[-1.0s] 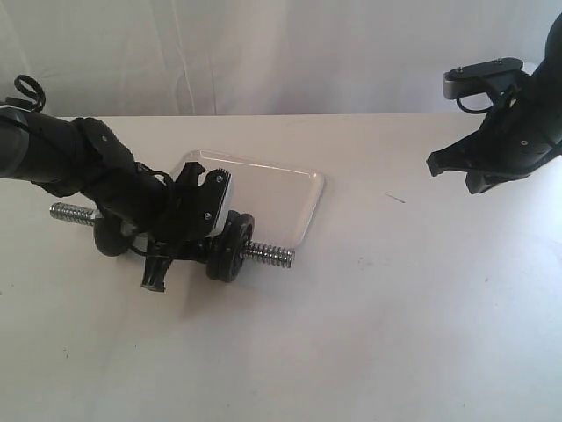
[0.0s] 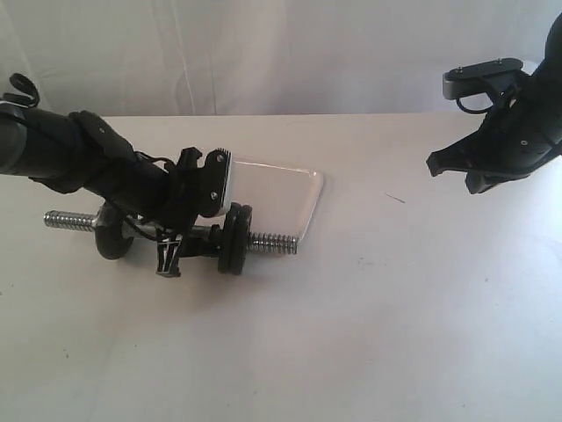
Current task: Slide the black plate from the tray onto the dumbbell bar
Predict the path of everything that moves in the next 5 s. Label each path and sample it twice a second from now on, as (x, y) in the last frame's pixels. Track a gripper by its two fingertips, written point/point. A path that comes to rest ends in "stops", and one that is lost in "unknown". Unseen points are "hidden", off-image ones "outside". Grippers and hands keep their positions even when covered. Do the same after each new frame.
robot's left gripper: (221, 208)/(213, 259) (220, 185)/(215, 254) (185, 204)/(170, 273) (151, 210)/(151, 213) (19, 192)/(22, 194) outside outside outside outside outside outside
robot's right gripper: (472, 189)/(472, 189) (471, 189)/(472, 189) (471, 189)/(471, 189) (471, 189)/(471, 189) (499, 202)/(499, 202) outside outside outside outside outside outside

